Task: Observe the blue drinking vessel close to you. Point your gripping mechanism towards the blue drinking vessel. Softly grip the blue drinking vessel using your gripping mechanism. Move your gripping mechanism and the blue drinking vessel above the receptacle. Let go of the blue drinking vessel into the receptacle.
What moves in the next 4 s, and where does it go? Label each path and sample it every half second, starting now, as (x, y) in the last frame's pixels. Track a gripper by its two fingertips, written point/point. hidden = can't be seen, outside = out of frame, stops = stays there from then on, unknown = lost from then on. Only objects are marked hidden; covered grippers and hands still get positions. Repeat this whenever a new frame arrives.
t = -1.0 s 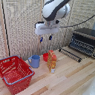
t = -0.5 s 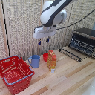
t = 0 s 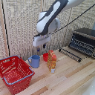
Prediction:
blue mug: (35, 61) (35, 61) (36, 62) (36, 62) (36, 54) (32, 44) (22, 40) (12, 52) (10, 68)
gripper: (45, 48)/(39, 50) (44, 58)/(38, 61) (42, 60)/(38, 62) (40, 60)/(40, 61) (40, 53)/(39, 53) (36, 43)/(36, 43) (27, 37)/(26, 37) (15, 49)/(15, 49) (15, 67)/(14, 67)

